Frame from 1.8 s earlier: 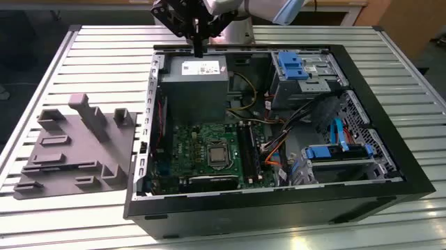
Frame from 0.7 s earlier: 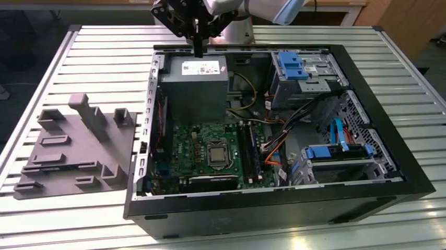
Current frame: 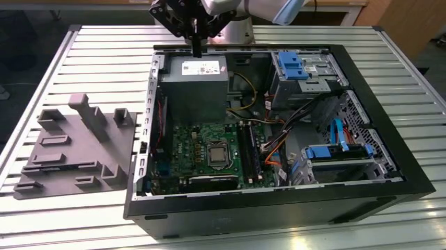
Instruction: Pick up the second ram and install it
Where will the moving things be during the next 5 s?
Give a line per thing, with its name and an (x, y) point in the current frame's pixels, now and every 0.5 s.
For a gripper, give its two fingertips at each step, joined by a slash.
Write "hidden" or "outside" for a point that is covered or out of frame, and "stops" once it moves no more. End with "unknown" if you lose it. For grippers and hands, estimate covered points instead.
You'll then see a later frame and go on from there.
gripper: (198, 57)/(198, 57) (197, 57)/(197, 57) (194, 57)/(194, 57) (191, 57)/(191, 57) (190, 57)/(190, 57) (189, 57)/(188, 57) (188, 57)/(187, 57) (187, 57)/(186, 57) (185, 57)/(184, 57) (183, 57)/(182, 57) (180, 57)/(180, 57)

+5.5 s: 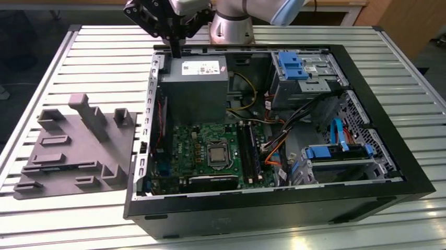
gripper: (178, 58)/(178, 58) (176, 58)/(176, 58) (173, 58)/(173, 58) (170, 58)/(170, 58) (168, 58)/(167, 58) (165, 58)/(165, 58) (163, 58)/(163, 58) (162, 58)/(161, 58) (160, 58)/(160, 58) (158, 58)/(157, 58) (155, 58)/(155, 58)

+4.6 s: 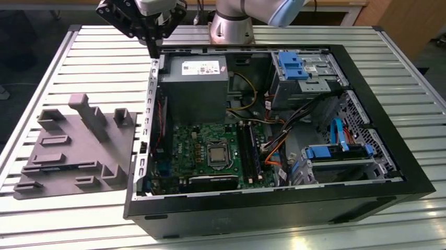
gripper: (157, 58)/(157, 58) (154, 58)/(154, 58) (152, 58)/(152, 58) (151, 58)/(150, 58) (149, 58)/(148, 58) (147, 58)/(146, 58) (145, 58)/(145, 58) (144, 59)/(144, 59) stops

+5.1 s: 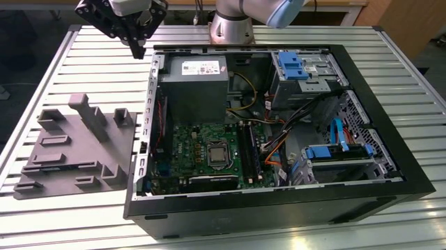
gripper: (140, 59)/(140, 59) (139, 59)/(139, 59) (138, 59)/(137, 59) (136, 59)/(136, 59) (135, 59)/(134, 59) (133, 59)/(133, 59) (132, 59)/(132, 59) (130, 59)/(130, 59) (128, 59)/(127, 59) (126, 59)/(125, 59) (124, 59)/(123, 59)

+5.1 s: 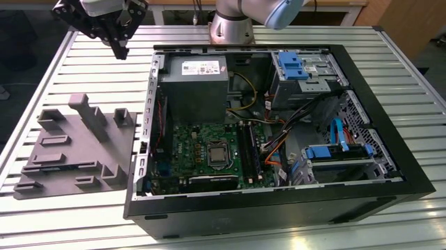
gripper: (124, 59)/(123, 59) (122, 59)/(122, 59) (121, 59)/(121, 59) (120, 59)/(120, 59) (119, 59)/(119, 59) (118, 59)/(118, 59) (117, 59)/(117, 59) stops

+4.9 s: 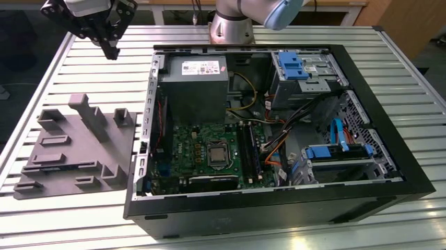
gripper: (114, 59)/(114, 59) (114, 59)/(113, 59) (113, 60)/(112, 60) (111, 60)/(111, 60) (110, 60)/(109, 60) (108, 60)/(108, 60) (107, 60)/(107, 60) (105, 60)/(105, 60) (104, 60)/(104, 60) stops

